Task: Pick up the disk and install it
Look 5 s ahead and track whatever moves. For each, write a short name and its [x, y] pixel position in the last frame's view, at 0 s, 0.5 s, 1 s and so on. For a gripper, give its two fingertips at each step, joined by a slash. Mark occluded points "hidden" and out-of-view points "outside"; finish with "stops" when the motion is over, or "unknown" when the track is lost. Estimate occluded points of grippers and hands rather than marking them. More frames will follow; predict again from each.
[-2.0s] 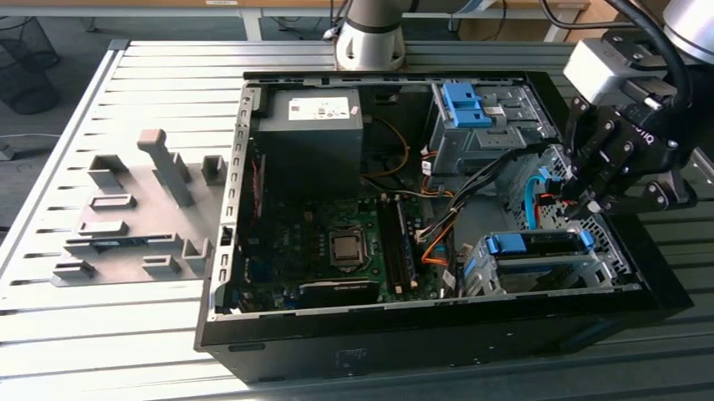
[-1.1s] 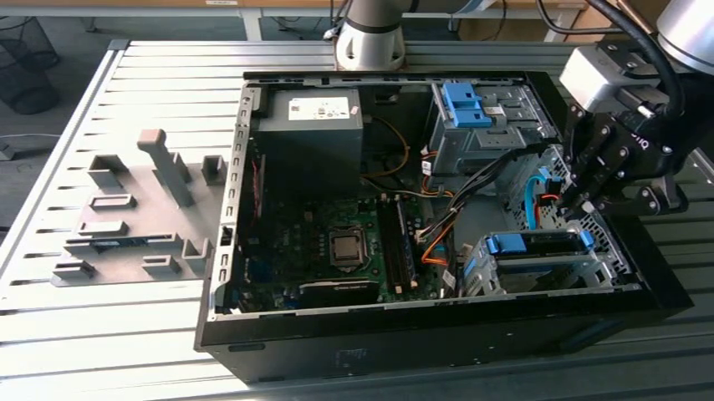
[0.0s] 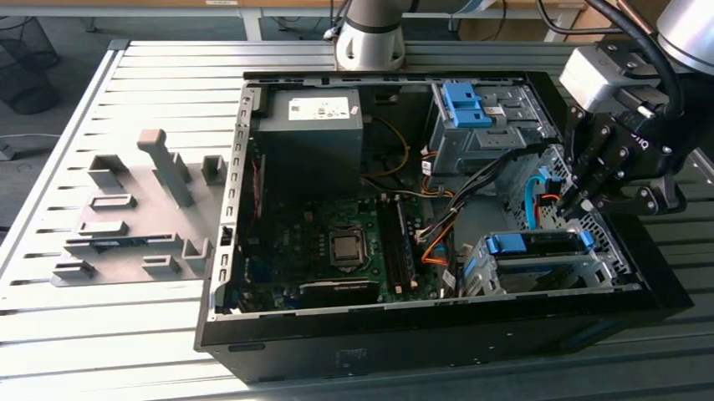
gripper: [571, 206]/[574, 211] [571, 206]/[574, 211] [571, 206]/[574, 211] [566, 208]/[569, 212] [564, 214]/[567, 219] [562, 216]/[565, 221] stops

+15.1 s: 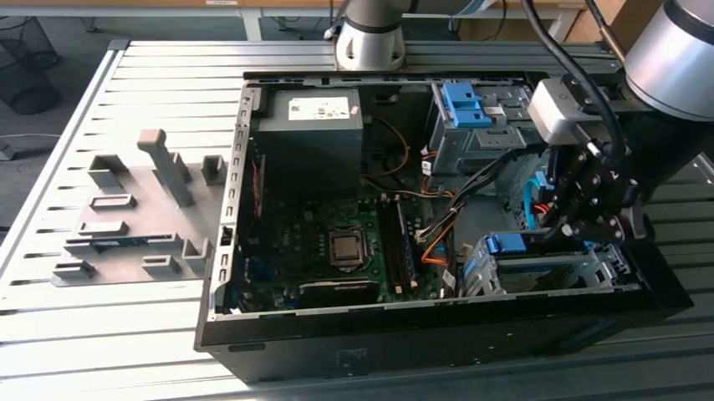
gripper: [554, 223]/[559, 234] [557, 220]/[562, 231] [559, 225]/[560, 225] [560, 225]/[560, 225] [560, 224]/[560, 225] [559, 225]/[559, 225] [563, 220]/[563, 220] [566, 216]/[566, 217] [562, 216]/[562, 217] [562, 214]/[562, 214] [568, 206]/[568, 207]

